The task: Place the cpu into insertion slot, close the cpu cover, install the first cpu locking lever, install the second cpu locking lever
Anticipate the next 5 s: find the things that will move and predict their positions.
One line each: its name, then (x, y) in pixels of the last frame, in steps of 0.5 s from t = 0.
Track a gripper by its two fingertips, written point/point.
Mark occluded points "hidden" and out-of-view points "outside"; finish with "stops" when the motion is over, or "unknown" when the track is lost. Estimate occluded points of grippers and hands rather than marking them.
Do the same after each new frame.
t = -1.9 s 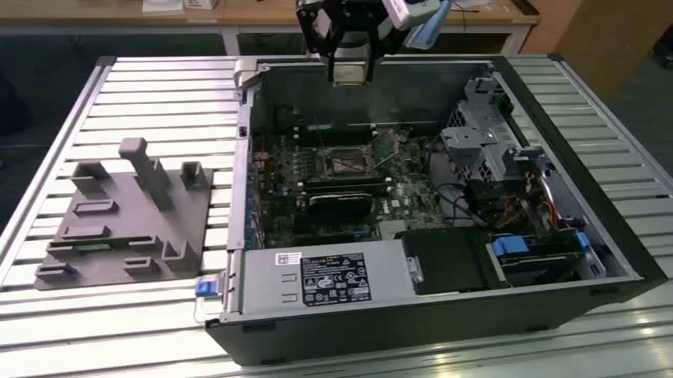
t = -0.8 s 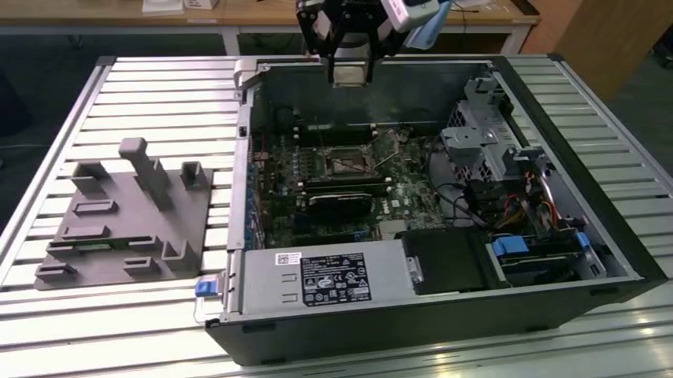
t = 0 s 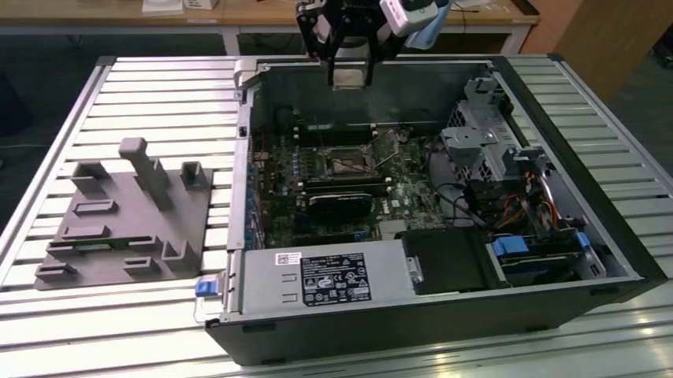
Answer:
silver square CPU chip: (348, 79) (348, 81) (348, 83) (348, 85) (348, 87) (348, 90) (347, 93) (347, 97) (347, 101) (346, 105) (346, 108)
gripper: (364, 91)/(333, 91) (364, 92)/(333, 92) (363, 94)/(333, 94) (363, 96)/(333, 96) (363, 98)/(333, 98) (363, 100)/(333, 100) (362, 103)/(332, 103) (362, 107)/(332, 107) (361, 111)/(332, 111) (361, 114)/(332, 115) (360, 118)/(332, 118)

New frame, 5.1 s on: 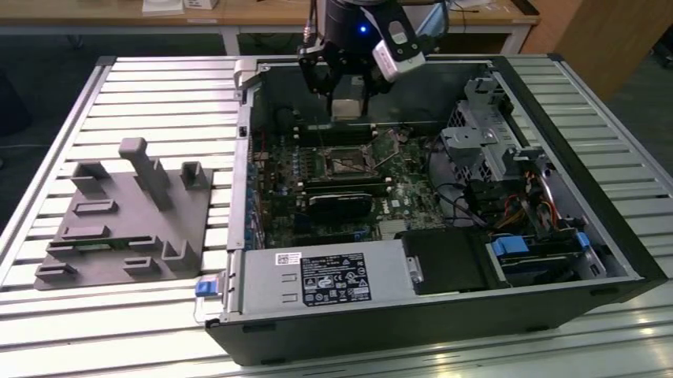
silver square CPU chip: (346, 109) (346, 113) (345, 118) (345, 122) (345, 125) (345, 129) (345, 132) (345, 135) (346, 136) stops
gripper: (360, 119)/(332, 119) (360, 123)/(331, 124) (359, 127)/(331, 127) (359, 130)/(331, 130) (358, 133)/(331, 133) (358, 136)/(331, 137) (357, 140)/(330, 140) (359, 142)/(332, 142) (361, 144)/(335, 145) stops

